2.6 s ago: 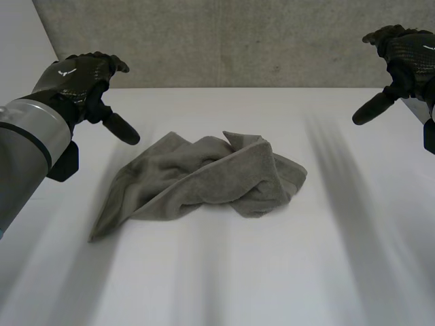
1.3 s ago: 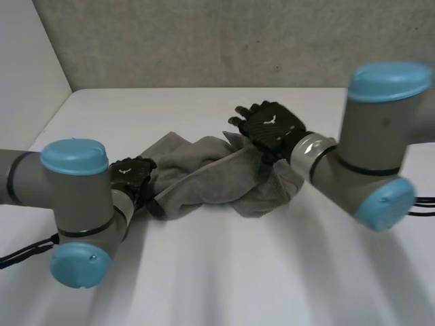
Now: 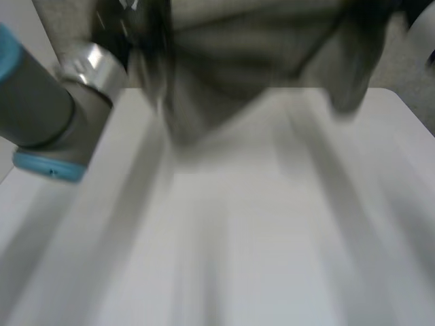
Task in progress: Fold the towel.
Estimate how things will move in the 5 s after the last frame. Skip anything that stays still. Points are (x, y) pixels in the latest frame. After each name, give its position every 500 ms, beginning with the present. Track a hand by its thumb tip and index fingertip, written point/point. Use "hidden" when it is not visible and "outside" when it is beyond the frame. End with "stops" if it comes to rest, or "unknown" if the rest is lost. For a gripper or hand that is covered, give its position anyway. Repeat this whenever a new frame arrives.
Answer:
gray towel: (248, 54) (238, 124) (228, 193) (223, 227) (223, 227) (226, 224) (226, 219) stops
left hand: (163, 51)/(162, 31) (163, 137)/(170, 102) (162, 223)/(178, 173) (163, 248)/(182, 186) (175, 287)/(188, 216) (181, 318)/(198, 244) (179, 289)/(190, 238) (173, 281)/(184, 241) (163, 275)/(179, 221) (157, 316)/(174, 252) (160, 303)/(173, 252)
right hand: (367, 17)/(357, 3) (347, 99)/(332, 79) (326, 181)/(307, 155) (329, 219)/(298, 154) (351, 241)/(307, 179) (326, 214)/(307, 190) (340, 192)/(327, 173) (347, 185)/(338, 171) (351, 173)/(342, 160) (354, 176)/(344, 163) (356, 173)/(346, 160)

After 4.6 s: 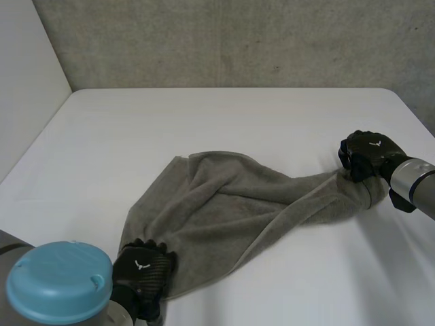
left hand: (156, 325)/(173, 258) (161, 296)/(173, 249) (153, 276)/(167, 231) (156, 292)/(172, 245) (162, 316)/(181, 266) (164, 285)/(179, 251) (169, 296)/(185, 255) (173, 307)/(191, 259) (177, 318)/(196, 264) (182, 311)/(200, 256) (187, 303)/(204, 247)
right hand: (354, 177)/(345, 164) (356, 172)/(347, 159) (358, 173)/(347, 161) (359, 175)/(346, 163) (359, 177)/(345, 164) (360, 176)/(346, 163) (358, 187)/(342, 162) (355, 197)/(337, 161) (353, 208)/(333, 160) stops

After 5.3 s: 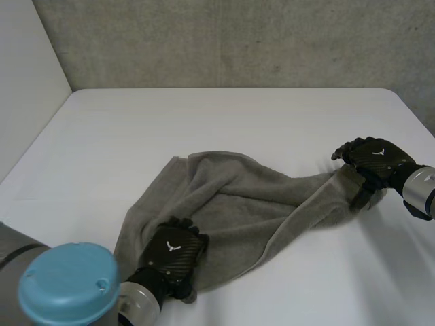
gray towel: (226, 217) (228, 217) (229, 211) (229, 212) (228, 207) (258, 170) (262, 24) (256, 87) (251, 150) (252, 164) (254, 165)
left hand: (190, 299)/(206, 242) (202, 292)/(213, 257) (185, 261)/(194, 228) (181, 272)/(190, 238) (165, 265)/(174, 232) (160, 132)/(165, 109) (155, 75)/(160, 48) (164, 152)/(174, 110) (172, 229)/(187, 173) (160, 241)/(174, 186) (143, 237)/(154, 187)
right hand: (354, 206)/(334, 158) (353, 208)/(332, 159) (352, 200)/(328, 147) (355, 196)/(339, 168) (345, 174)/(334, 153) (347, 109)/(331, 92) (367, 24)/(360, 8) (383, 80)/(376, 65) (399, 137)/(392, 121) (405, 147)/(398, 132) (409, 146)/(403, 131)

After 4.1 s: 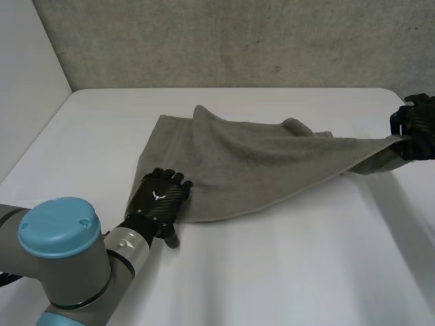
gray towel: (250, 163) (252, 164) (254, 166) (254, 166) (254, 166) (255, 166) (255, 174) (254, 184) (252, 191) (252, 190) (251, 148)
left hand: (174, 244)/(190, 185) (157, 240)/(170, 186) (140, 236)/(150, 187) (141, 226)/(151, 187) (143, 230)/(153, 190) (151, 211)/(157, 190) (149, 211)/(154, 194) (143, 215)/(149, 199) (140, 242)/(149, 209) (134, 234)/(142, 210) (125, 188)/(130, 171)
right hand: (402, 148)/(395, 132) (406, 147)/(399, 131) (410, 146)/(404, 130) (409, 147)/(402, 131) (408, 149)/(400, 134) (407, 150)/(399, 134) (403, 167)/(392, 152) (398, 189)/(382, 174) (394, 202)/(377, 187) (399, 204)/(380, 189) (398, 169)/(380, 152)

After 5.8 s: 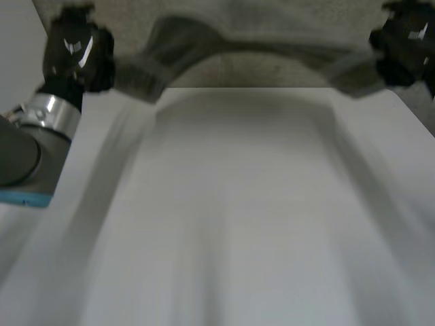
gray towel: (250, 37) (259, 132) (261, 192) (260, 183) (259, 176) (257, 175) (257, 175) (267, 175) (294, 178) (290, 180) (273, 184)
left hand: (109, 81)/(111, 65) (114, 153)/(121, 135) (113, 187)/(120, 172) (133, 152)/(140, 137) (139, 148)/(145, 130) (142, 160)/(148, 121) (131, 148)/(135, 94) (132, 185)/(140, 131) (132, 213)/(143, 159) (130, 207)/(141, 152) (131, 204)/(141, 150)
right hand: (385, 73)/(376, 51) (408, 157)/(389, 135) (419, 205)/(396, 186) (380, 167)/(367, 151) (369, 154)/(359, 136) (366, 160)/(357, 124) (384, 139)/(377, 82) (396, 165)/(389, 130) (425, 185)/(417, 168) (328, 126)/(313, 99) (250, 162)/(229, 133)

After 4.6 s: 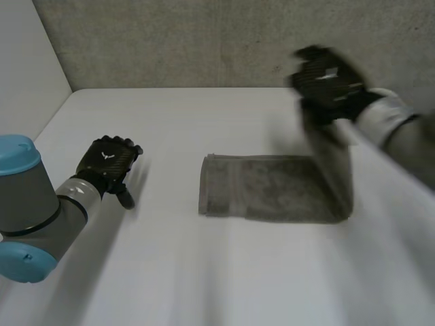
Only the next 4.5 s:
gray towel: (289, 180) (270, 185) (283, 176) (281, 178) (271, 184) (268, 185) (268, 185) (268, 185) (270, 190) (274, 195)
left hand: (130, 206)/(141, 151) (131, 204)/(141, 150) (136, 205)/(147, 149) (140, 207)/(150, 151) (142, 209)/(153, 153) (161, 197)/(171, 139) (215, 197)/(224, 139) (240, 201)/(245, 144) (236, 196)/(233, 139) (209, 194)/(202, 137)
right hand: (313, 117)/(296, 88) (239, 170)/(216, 141) (324, 129)/(313, 98) (312, 149)/(298, 121) (252, 198)/(230, 174) (230, 201)/(197, 166) (301, 197)/(282, 139) (315, 225)/(307, 191) (313, 225)/(306, 202) (319, 229)/(312, 208)

